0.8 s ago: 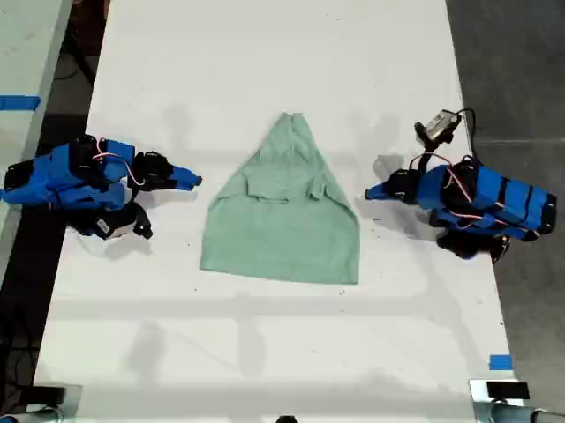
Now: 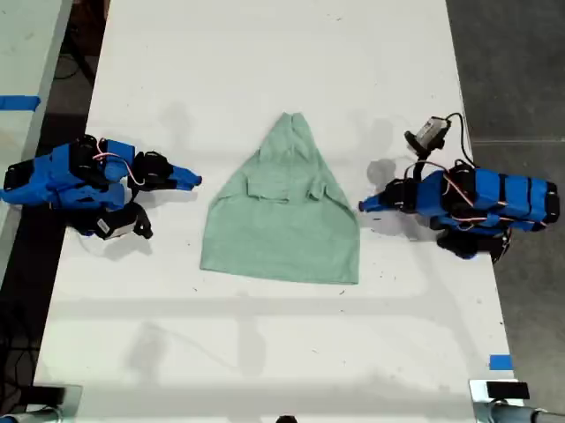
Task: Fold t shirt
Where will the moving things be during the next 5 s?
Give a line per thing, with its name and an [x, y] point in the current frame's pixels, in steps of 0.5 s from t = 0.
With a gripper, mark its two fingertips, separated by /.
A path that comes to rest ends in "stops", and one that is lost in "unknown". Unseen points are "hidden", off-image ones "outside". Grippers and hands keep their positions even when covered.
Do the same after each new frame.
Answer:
robot's right gripper: [365, 204]/[368, 206] [365, 235]/[378, 237] [361, 234]/[363, 234] [301, 228]/[303, 228] [301, 225]/[313, 223] [353, 215]/[355, 215] [369, 207]/[371, 208] [374, 209]/[379, 212] stops

